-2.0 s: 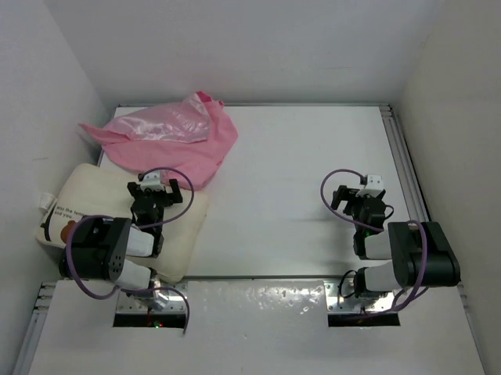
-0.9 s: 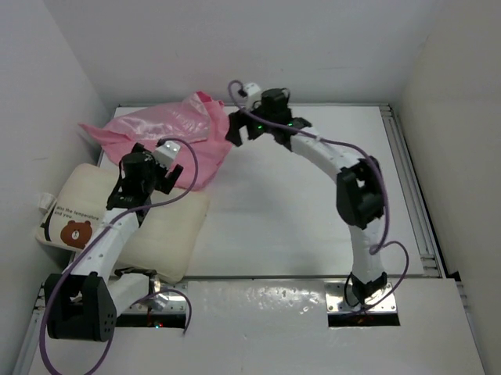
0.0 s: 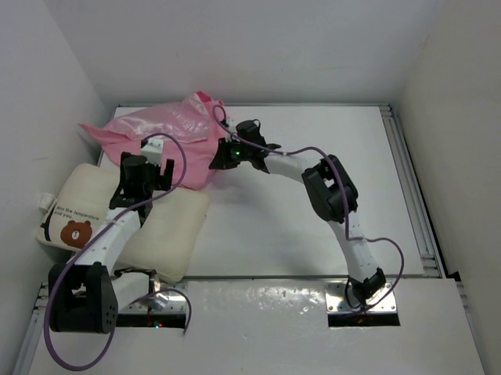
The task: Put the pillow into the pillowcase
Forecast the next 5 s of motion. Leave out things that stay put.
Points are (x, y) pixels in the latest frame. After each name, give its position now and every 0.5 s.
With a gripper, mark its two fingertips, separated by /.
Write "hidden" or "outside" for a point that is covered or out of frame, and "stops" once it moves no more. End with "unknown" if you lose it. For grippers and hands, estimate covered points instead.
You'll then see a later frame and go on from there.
pink satin pillowcase: (171, 139) (172, 139) (172, 139) (173, 137) (188, 90) (225, 129) (228, 145) (231, 144) (259, 137) (299, 146) (312, 165)
robot's left gripper: (134, 169)/(163, 174) (153, 160)/(181, 168) (172, 156)/(196, 168) (201, 155)/(202, 156) (199, 6)/(200, 7) (201, 1)/(203, 2) (211, 47)/(212, 47) (208, 50)/(209, 51) (203, 62)/(204, 63) (198, 55)/(227, 74) (177, 133)/(190, 159)
robot's right gripper: (211, 166)/(211, 166) (297, 114)/(299, 115) (279, 144)/(296, 145) (272, 157)/(289, 156) (281, 128)/(302, 123) (274, 94)/(296, 88) (262, 133)/(271, 134) (281, 137)/(282, 137) (320, 82)/(321, 82) (349, 38)/(349, 38) (290, 120)/(291, 120)

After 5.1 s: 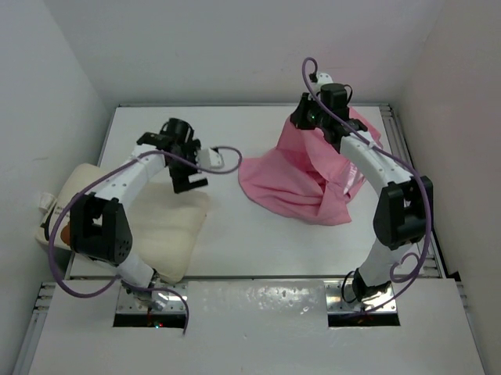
cream pillow with bear print: (125, 223) (127, 221) (163, 201) (204, 174) (198, 168) stops
pink satin pillowcase: (313, 172) (313, 172) (310, 168) (305, 158) (304, 149) (301, 148) stops
robot's left gripper: (185, 163)/(189, 190) (196, 197)/(194, 208) (218, 148)/(219, 150) (261, 148)/(262, 150) (239, 118)/(241, 119) (229, 107)/(251, 120) (238, 133)/(238, 135) (232, 167)/(236, 191) (238, 171)/(238, 172) (239, 165)/(239, 166) (238, 162)/(238, 163)
robot's right gripper: (289, 118)/(290, 118) (288, 125)/(289, 125) (284, 108)/(284, 108) (269, 93)/(269, 93) (265, 123)/(265, 123) (253, 113)/(270, 116) (305, 135)/(312, 137) (291, 169)/(298, 172) (286, 193)/(288, 193) (296, 164)/(300, 163) (285, 170)/(298, 166)

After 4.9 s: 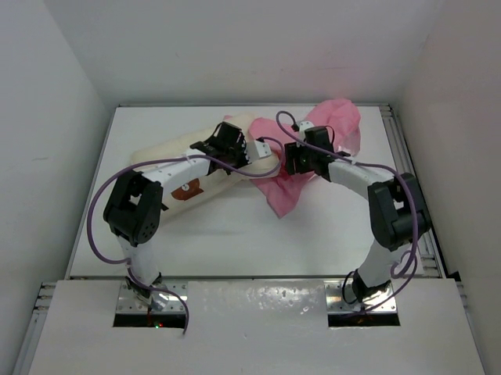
cream pillow with bear print: (200, 166) (200, 166) (200, 166) (207, 167) (213, 170) (213, 169) (218, 172) (248, 185) (285, 201) (286, 213) (286, 213)
pink satin pillowcase: (298, 150) (298, 149) (296, 146) (292, 151) (288, 157) (286, 156) (282, 146) (278, 136) (263, 150) (260, 153) (260, 153)
robot's left gripper: (238, 162)/(238, 163) (238, 162)/(238, 163) (239, 161)/(239, 162) (257, 149)/(258, 150) (257, 151)/(264, 169) (226, 98)/(245, 113) (178, 139)/(193, 147) (221, 166)/(229, 179) (251, 147)/(257, 164) (212, 148)/(219, 156) (210, 155)/(219, 165)
robot's right gripper: (285, 168)/(299, 164) (293, 167)/(293, 167) (279, 148)/(280, 148) (272, 155)/(279, 155) (289, 162)/(306, 170) (278, 152)/(295, 165) (276, 148)/(285, 155) (270, 121)/(277, 127) (259, 121)/(275, 129) (285, 109)/(297, 112) (274, 154)/(295, 145)

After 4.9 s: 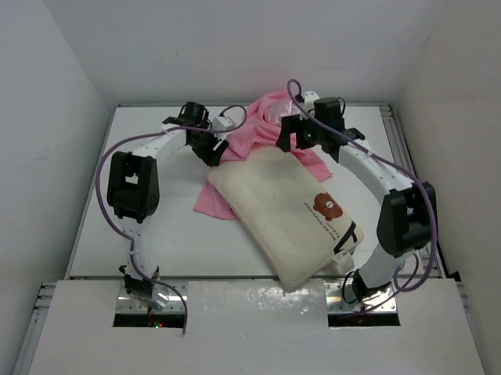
cream pillow with bear print: (286, 213) (286, 213) (280, 210) (294, 190) (290, 190) (287, 191) (286, 191) (269, 190) (262, 194) stops
pink satin pillowcase: (260, 153) (260, 153) (258, 152) (266, 144) (262, 146) (259, 147) (254, 147) (248, 148) (251, 147) (252, 144) (252, 141)
robot's left gripper: (210, 154)/(219, 164) (215, 159)/(216, 160) (213, 156)/(214, 156) (215, 146)/(215, 147) (233, 158)/(234, 162) (226, 129)/(235, 144) (245, 136)/(253, 146) (262, 125)/(263, 125) (268, 139)/(268, 140) (228, 131)/(241, 149) (191, 168)/(207, 179)
robot's right gripper: (277, 144)/(298, 138) (245, 197)/(263, 177) (242, 184)/(243, 183) (265, 150)/(266, 150) (252, 147)/(261, 146) (292, 130)/(306, 133) (288, 154)/(307, 159) (277, 157)/(278, 157) (274, 116)/(275, 116) (287, 145)/(305, 149) (287, 174)/(308, 177)

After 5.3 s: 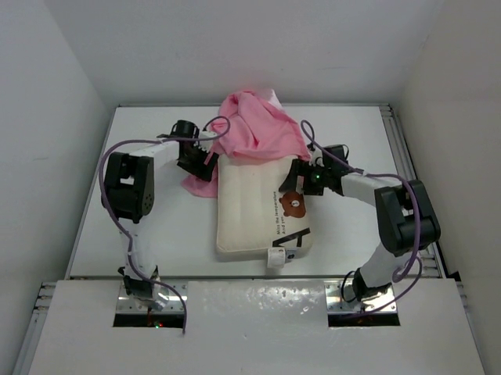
cream pillow with bear print: (261, 197) (255, 184) (257, 149) (250, 193) (245, 194) (241, 196) (242, 195) (242, 191) (231, 191) stops
pink satin pillowcase: (252, 141) (244, 129) (229, 102) (208, 149) (210, 150) (208, 150) (207, 151) (212, 148) (222, 142) stops
robot's left gripper: (196, 171)/(210, 180) (211, 168)/(212, 168) (205, 161)/(206, 162) (201, 219)/(201, 221) (211, 150)/(220, 171) (240, 150)/(243, 155) (258, 129)/(258, 129) (256, 153)/(256, 154) (208, 143)/(226, 163) (171, 184)/(188, 193) (168, 204)/(185, 212)
robot's right gripper: (280, 190)/(298, 193) (272, 172)/(273, 172) (277, 126)/(278, 126) (267, 164)/(268, 164) (264, 169)/(265, 169) (261, 172)/(262, 172) (250, 169)/(250, 169) (262, 152)/(262, 152) (261, 143)/(282, 148) (281, 150)/(299, 157) (282, 161)/(295, 167)

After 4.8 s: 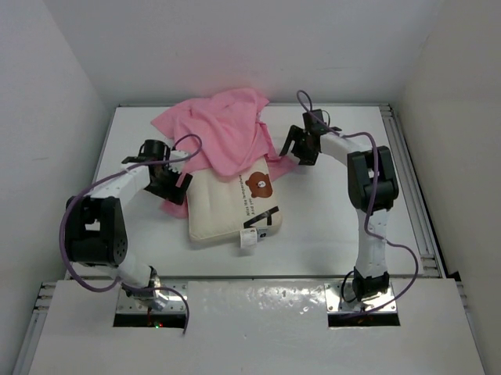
cream pillow with bear print: (231, 191) (231, 191) (212, 144) (217, 113) (203, 96) (194, 67) (169, 89) (129, 88) (124, 98) (128, 130) (200, 162)
pink satin pillowcase: (222, 142) (222, 141) (219, 119) (208, 151) (205, 116) (201, 73) (172, 94) (126, 86) (119, 93) (121, 123) (200, 161)
robot's left gripper: (162, 194)/(182, 203) (182, 206)/(183, 206) (157, 137)/(157, 137) (145, 80)/(146, 81) (131, 24)/(133, 24) outside outside outside outside outside (260, 105)/(261, 106)
robot's right gripper: (281, 156)/(299, 163) (285, 172)/(286, 172) (290, 132)/(290, 132) (288, 91)/(288, 91) (293, 37)/(293, 37) outside (282, 4)/(283, 4) (216, 40)/(217, 39) (202, 37)/(203, 37) (221, 64)/(222, 64) (328, 158)/(329, 158)

